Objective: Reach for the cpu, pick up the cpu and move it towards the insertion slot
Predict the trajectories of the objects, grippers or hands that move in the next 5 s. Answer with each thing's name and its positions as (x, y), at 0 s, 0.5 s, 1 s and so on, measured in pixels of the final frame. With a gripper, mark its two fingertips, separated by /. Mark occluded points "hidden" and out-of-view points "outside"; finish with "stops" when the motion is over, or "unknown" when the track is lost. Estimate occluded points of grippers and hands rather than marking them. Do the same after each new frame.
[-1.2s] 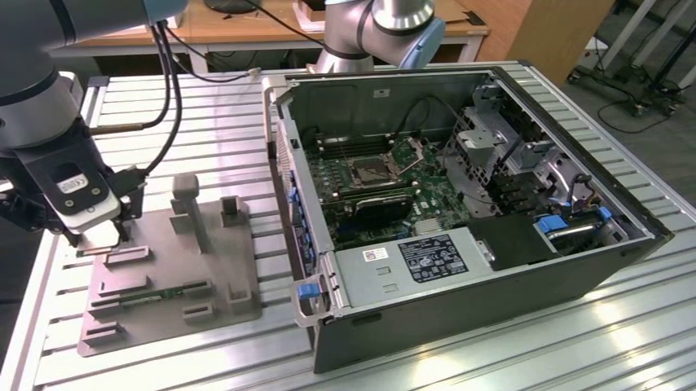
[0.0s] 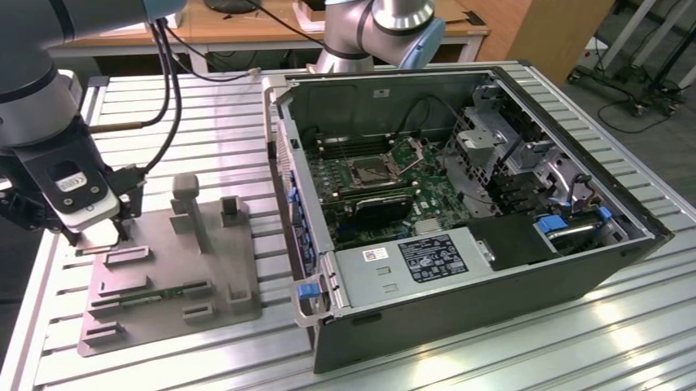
square silver CPU: (98, 236) (97, 235) (97, 234) (96, 234) (95, 232) (95, 232) (93, 231) (92, 229) (91, 227) stops
gripper: (123, 231)/(81, 237) (123, 231)/(80, 236) (123, 230)/(80, 236) (122, 229)/(79, 235) (122, 228)/(79, 234) (121, 228)/(78, 233) (121, 227)/(77, 233) (120, 225)/(76, 231) (119, 223)/(75, 228) stops

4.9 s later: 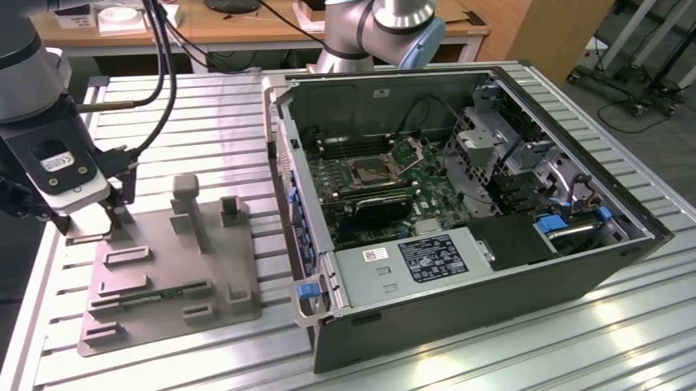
square silver CPU: (88, 224) (87, 223) (87, 222) (86, 220) (84, 218) (83, 216) (82, 214) (81, 212) (79, 210) stops
gripper: (117, 220)/(72, 225) (116, 219)/(72, 224) (116, 218)/(70, 223) (115, 216)/(69, 221) (114, 214)/(68, 219) (113, 213)/(67, 218) (112, 211)/(66, 216) (111, 210)/(64, 215) (110, 208)/(63, 213) stops

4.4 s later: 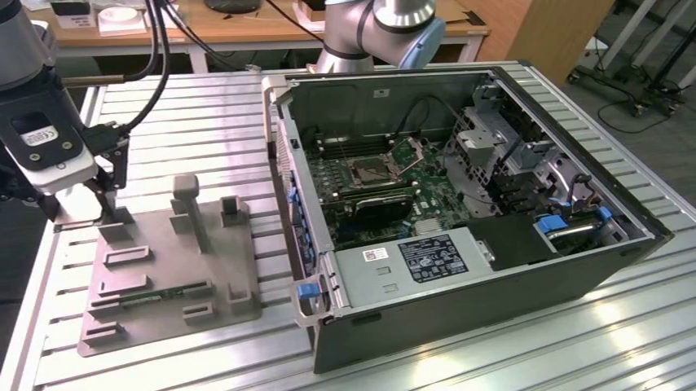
square silver CPU: (78, 209) (77, 207) (76, 205) (74, 204) (73, 202) (72, 200) (71, 199) (70, 197) stops
gripper: (109, 206)/(62, 211) (108, 205)/(61, 210) (107, 203)/(60, 208) (106, 201)/(58, 206) (105, 199)/(57, 204) (104, 197)/(55, 202) (103, 196)/(54, 201) stops

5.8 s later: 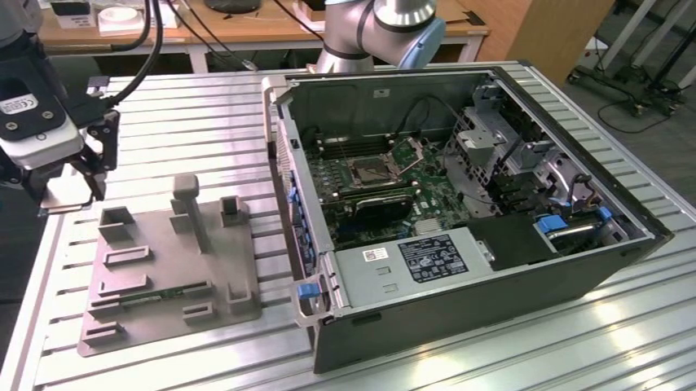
square silver CPU: (66, 192) (63, 188) (60, 184) (58, 181) (56, 179) (54, 176) (52, 173) (50, 170) (47, 167) (45, 163) (43, 160)
gripper: (100, 190)/(50, 195) (98, 187)/(48, 192) (96, 183)/(45, 187) (94, 179)/(42, 184) (93, 177)/(41, 182) (92, 175)/(39, 180) (90, 172)/(37, 176) (88, 168)/(34, 172) (86, 164)/(31, 169) (84, 161)/(29, 165) (82, 158)/(26, 162)

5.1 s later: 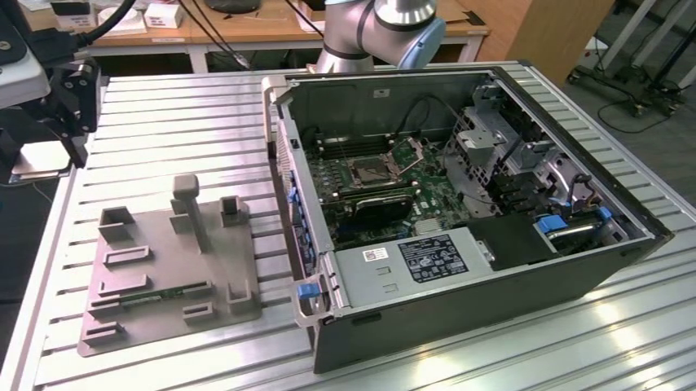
square silver CPU: (42, 160) (43, 159) (44, 159) (47, 158) (50, 158) (53, 157) (57, 157) (60, 156) (63, 156) (67, 155) (71, 155)
gripper: (82, 158)/(26, 162) (82, 157)/(26, 161) (83, 157)/(28, 161) (86, 157)/(31, 161) (88, 157)/(33, 161) (91, 157)/(36, 161) (95, 156)/(40, 160) (98, 156)/(44, 160) (102, 156)/(48, 159) (105, 155)/(51, 159) (108, 155)/(54, 159)

